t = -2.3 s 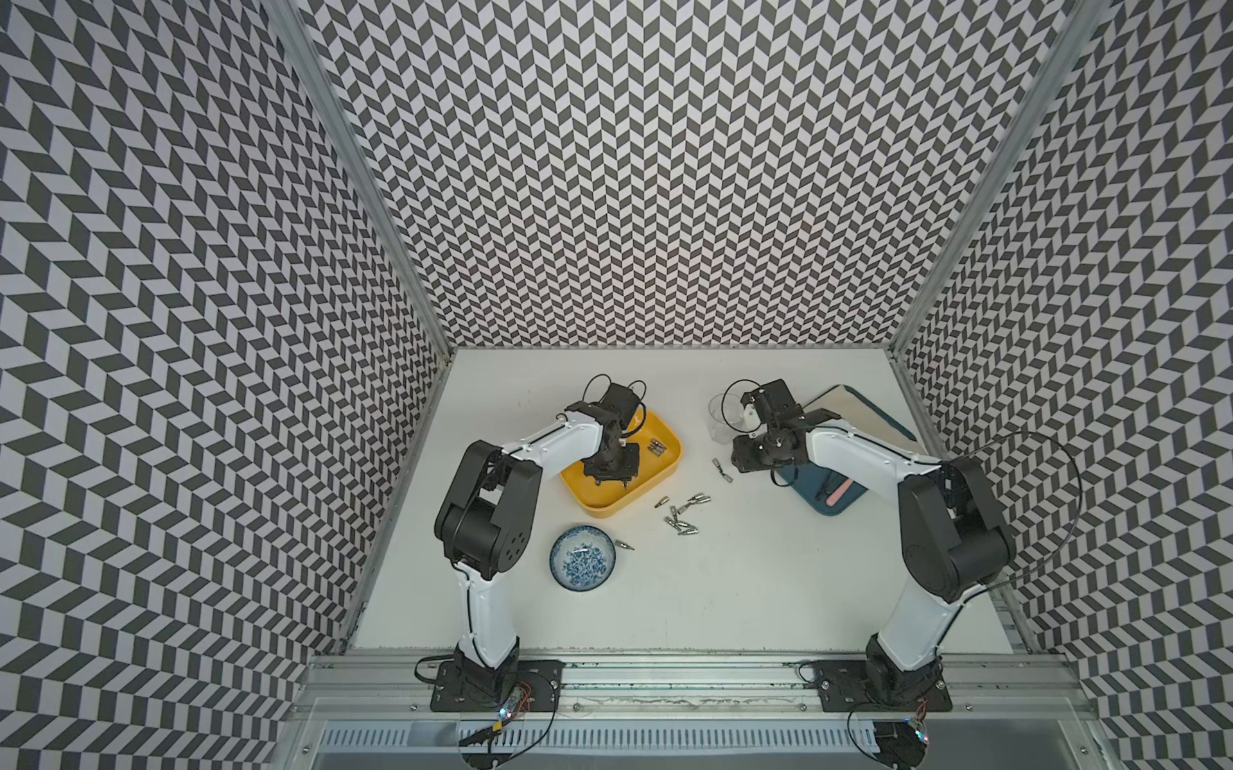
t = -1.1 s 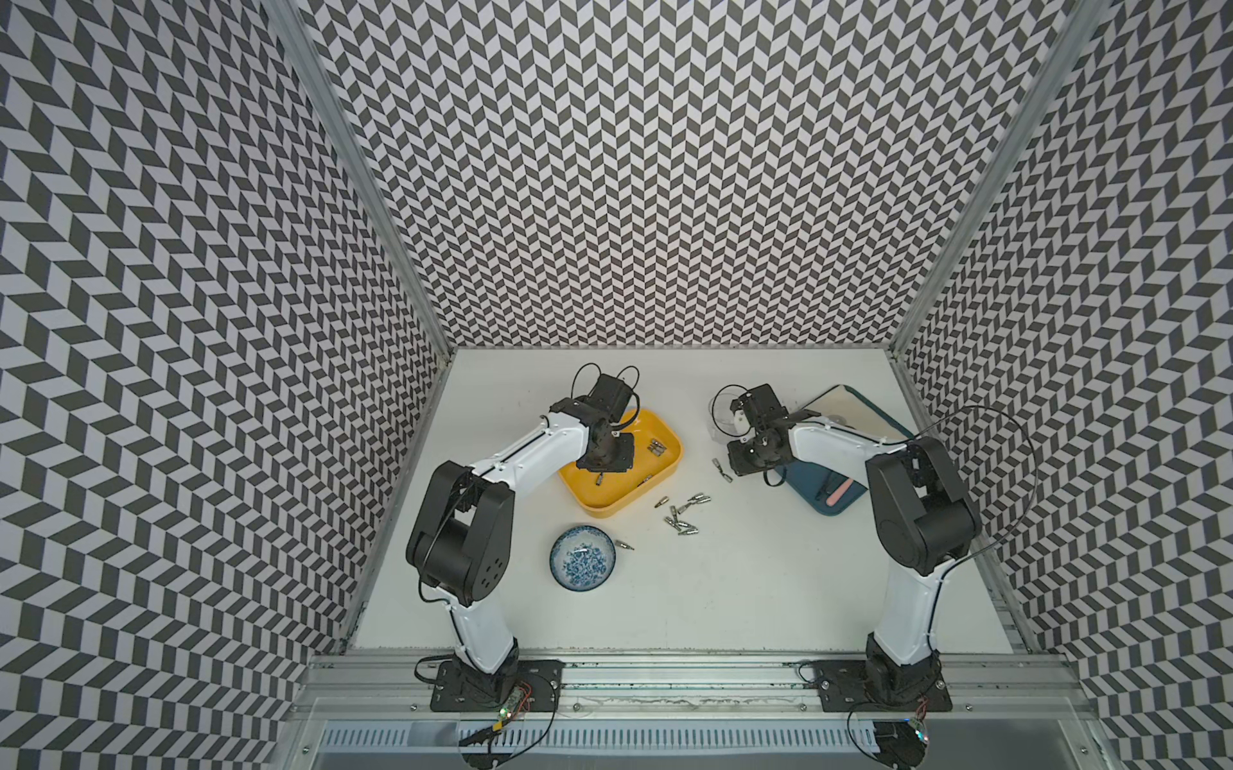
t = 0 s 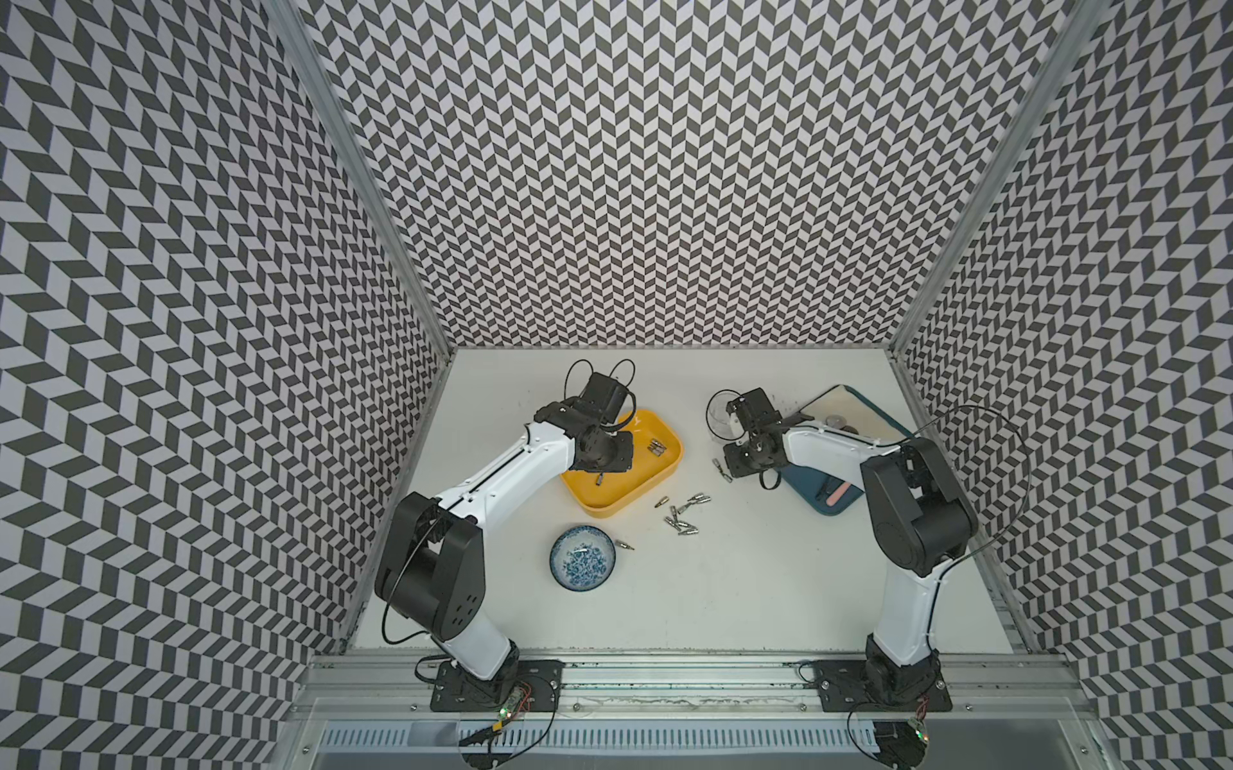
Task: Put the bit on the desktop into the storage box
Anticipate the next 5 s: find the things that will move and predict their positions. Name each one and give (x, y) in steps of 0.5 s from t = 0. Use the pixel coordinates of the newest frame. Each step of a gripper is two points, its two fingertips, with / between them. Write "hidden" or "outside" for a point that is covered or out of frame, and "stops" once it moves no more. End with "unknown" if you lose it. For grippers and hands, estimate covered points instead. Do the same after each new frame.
robot's left gripper: (612, 461)/(626, 461) (616, 473)/(630, 473) (608, 484)/(623, 484) (608, 486)/(622, 485) (607, 493)/(620, 492) (609, 520)/(624, 520) (610, 521)/(624, 520) (616, 521)/(631, 521) (629, 521)/(643, 522) (667, 512)/(681, 517) (686, 523)/(699, 529)
robot's right gripper: (733, 466)/(740, 464) (734, 466)/(738, 465) (727, 470)/(730, 470) (714, 446)/(718, 445) (709, 454)/(712, 453) (636, 445)/(639, 443) (632, 467)/(635, 466) (626, 465)/(639, 460) (632, 429)/(653, 422) (734, 408)/(761, 407) (761, 418)/(789, 419)

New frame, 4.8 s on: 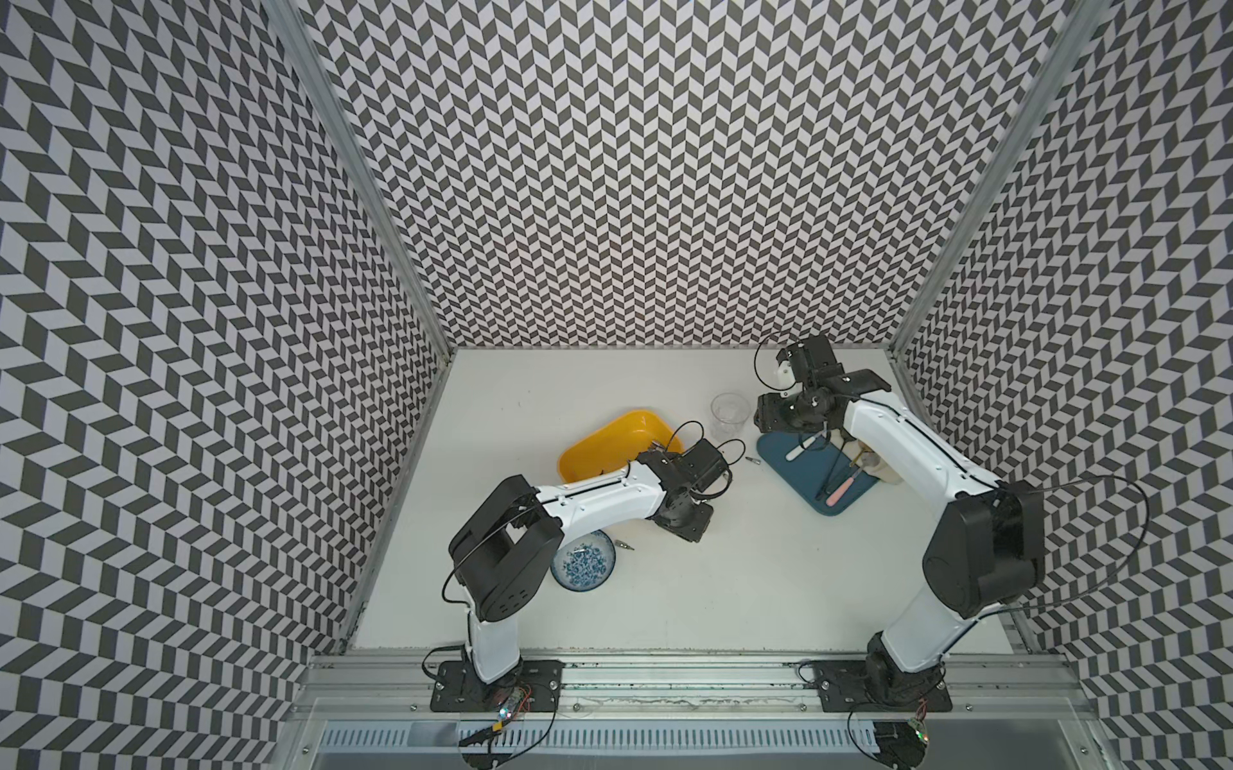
robot's left gripper: (681, 523)/(694, 529) (686, 526)/(699, 533) (688, 527)/(700, 534) (689, 530)/(701, 538) (692, 533)/(697, 536) (683, 508)/(688, 510) (619, 447)/(624, 448) (612, 458)/(616, 459) (612, 462)/(616, 463) (608, 461)/(621, 463) (608, 451)/(624, 452)
robot's right gripper: (756, 420)/(784, 420) (767, 419)/(796, 421) (768, 423)/(797, 425) (767, 431)/(796, 433) (766, 443)/(794, 445) (752, 463)/(780, 463) (722, 479)/(748, 474) (712, 483)/(737, 475) (710, 476)/(731, 469) (713, 481)/(731, 474) (717, 485)/(730, 481)

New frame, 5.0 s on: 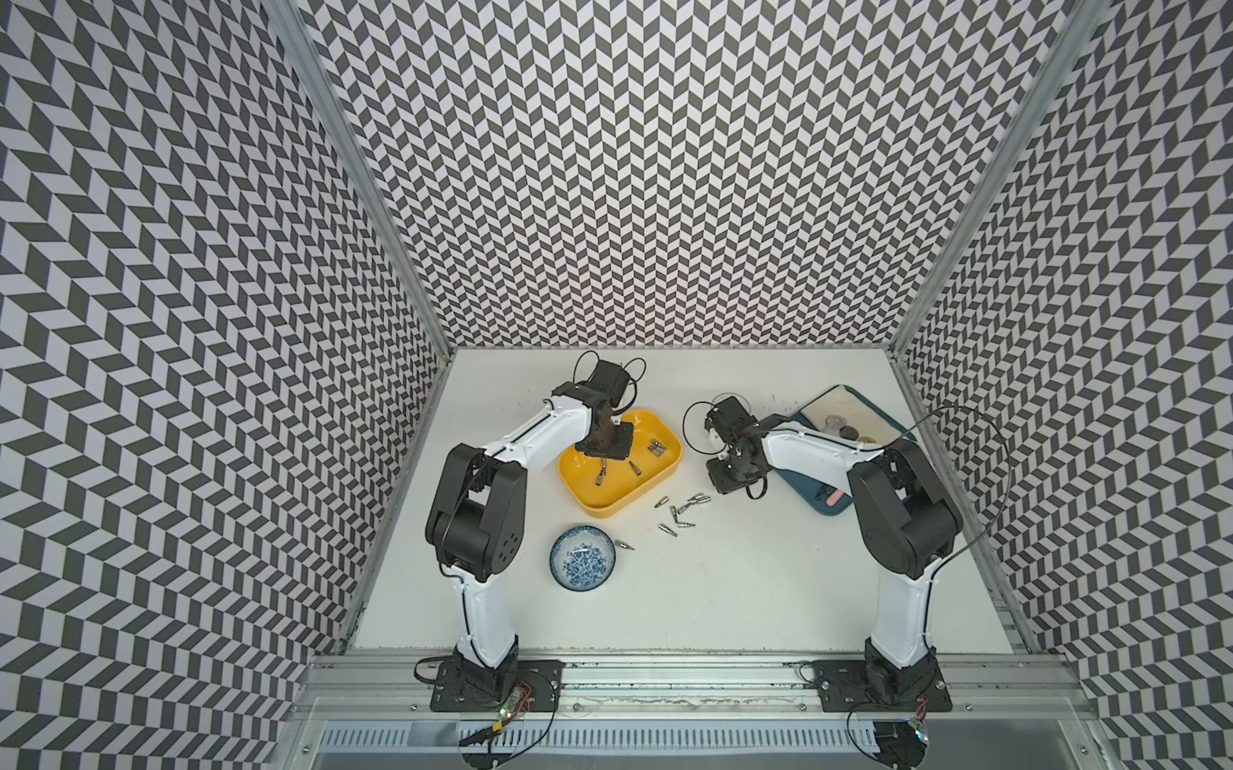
robot's left gripper: (608, 451)/(624, 452) (623, 452)/(640, 454) (623, 495)/(641, 497) (618, 512)/(637, 513) (629, 523)/(648, 525) (635, 531)/(654, 534) (640, 541)/(659, 544) (652, 534)/(672, 537) stops
robot's right gripper: (717, 485)/(730, 481) (722, 485)/(727, 483) (685, 429)/(689, 427) (649, 456)/(652, 454) (648, 462)/(652, 460) (646, 465)/(653, 461) (640, 459)/(656, 451) (670, 413)/(692, 404) (718, 444)/(742, 438) (744, 453)/(770, 449) (756, 459)/(782, 456)

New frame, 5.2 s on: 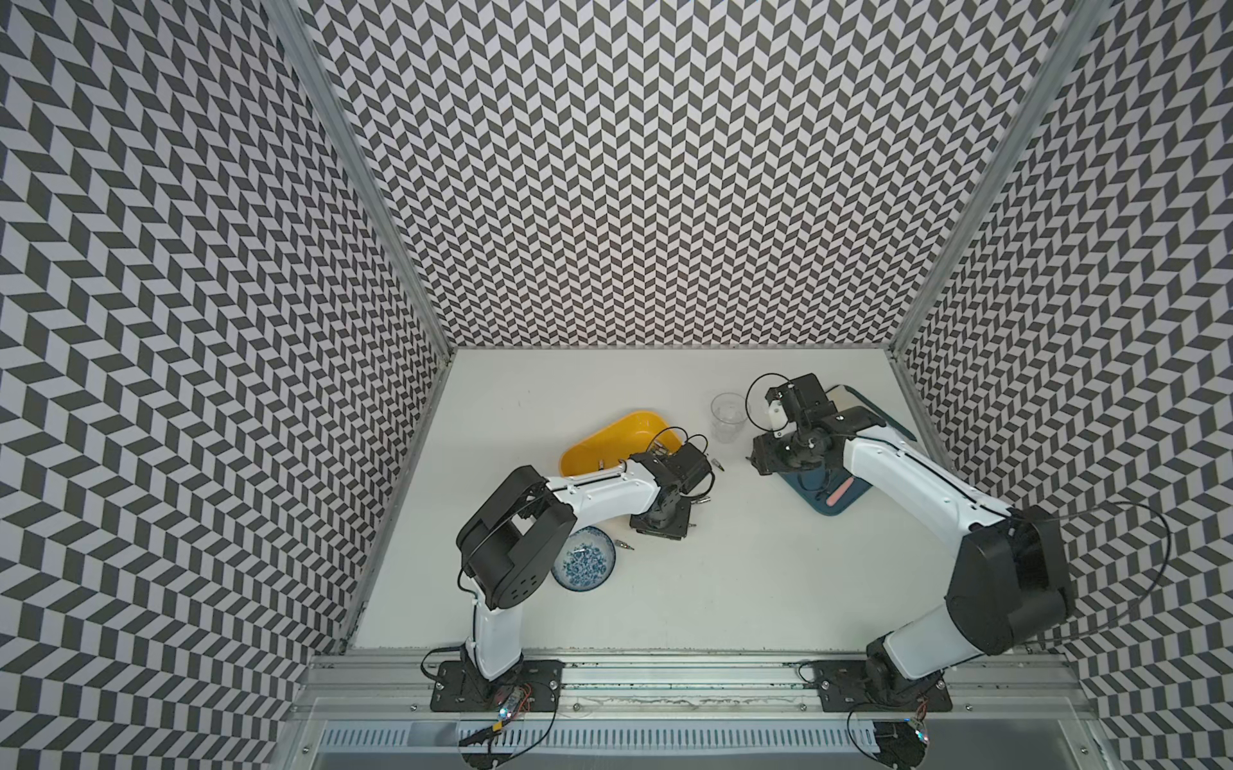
robot's left gripper: (655, 528)/(673, 531) (656, 530)/(667, 532) (655, 534)/(660, 535) (656, 529)/(661, 530) (653, 486)/(659, 487) (638, 481)/(644, 482) (636, 485)/(641, 485) (634, 489)/(640, 489) (632, 490)/(638, 490) (631, 492)/(637, 493) (626, 475)/(631, 475)
robot's right gripper: (753, 461)/(779, 459) (746, 462)/(771, 459) (743, 460)/(767, 457) (737, 462)/(761, 458) (731, 463)/(754, 459) (730, 465)/(753, 461) (732, 461)/(755, 457) (738, 459)/(760, 455) (739, 455)/(761, 451) stops

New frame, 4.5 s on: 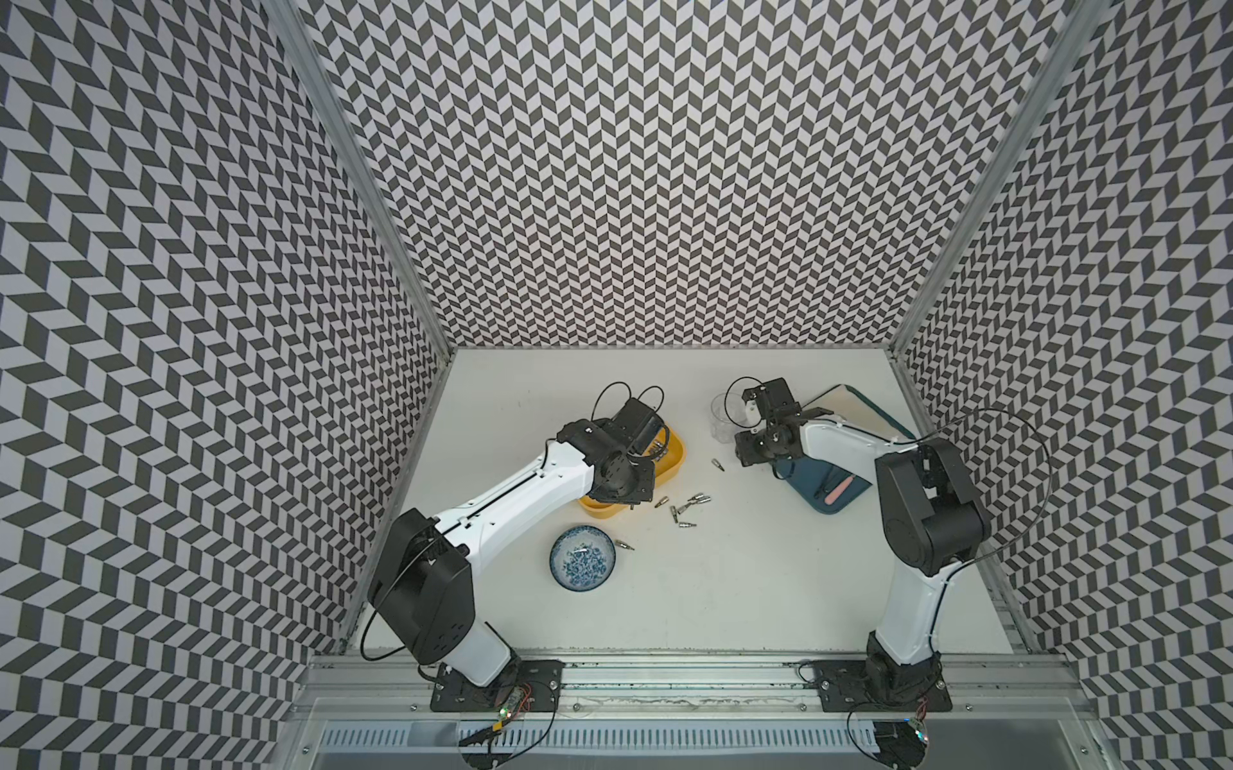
robot's left gripper: (631, 492)/(637, 493) (626, 475)/(631, 475) (613, 469)/(618, 469) (610, 472)/(615, 472) (611, 471)/(618, 472) (607, 454)/(622, 455) (610, 453)/(626, 454) (622, 488)/(638, 491) (626, 502)/(642, 505) (625, 531)/(642, 534) (637, 540)/(654, 544)
robot's right gripper: (737, 453)/(759, 449) (739, 446)/(761, 443) (718, 453)/(740, 449) (711, 471)/(731, 466) (705, 461)/(723, 455) (707, 467)/(724, 461) (708, 467)/(722, 461) (713, 465)/(719, 463) (708, 446)/(712, 444) (649, 423)/(653, 421) (639, 463)/(642, 462)

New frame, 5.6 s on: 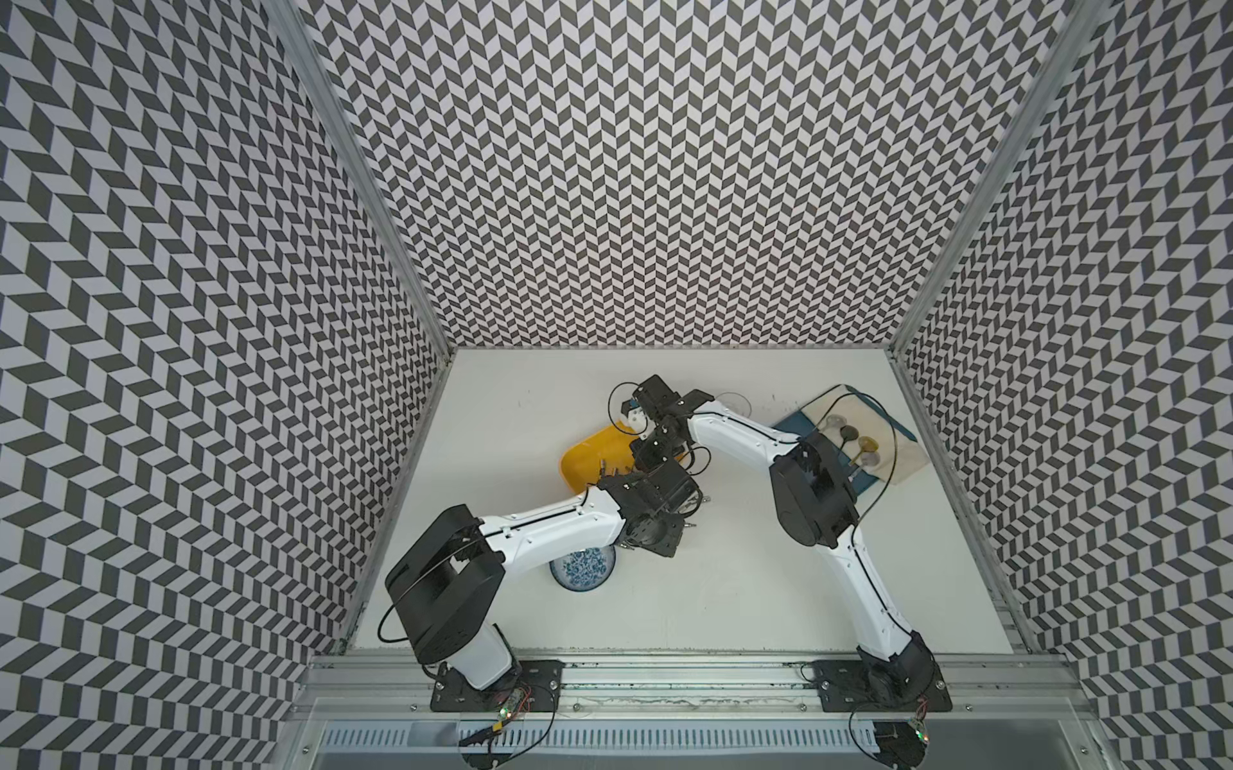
robot's left gripper: (654, 533)/(670, 539) (667, 525)/(682, 534) (676, 526)/(689, 535) (682, 523)/(694, 534) (682, 518)/(693, 528) (683, 515)/(694, 525) (688, 520)/(691, 522) (681, 466)/(684, 467) (629, 443)/(632, 444) (629, 461)/(632, 462) (628, 470)/(630, 470)
robot's right gripper: (638, 466)/(642, 464) (633, 453)/(648, 446) (686, 385)/(704, 380) (703, 400)/(722, 396) (714, 399)/(733, 395) (719, 395)/(738, 392) (731, 408)/(751, 405) (749, 423)/(770, 422) (726, 464)/(746, 461) (702, 493)/(721, 489) (696, 495)/(715, 490)

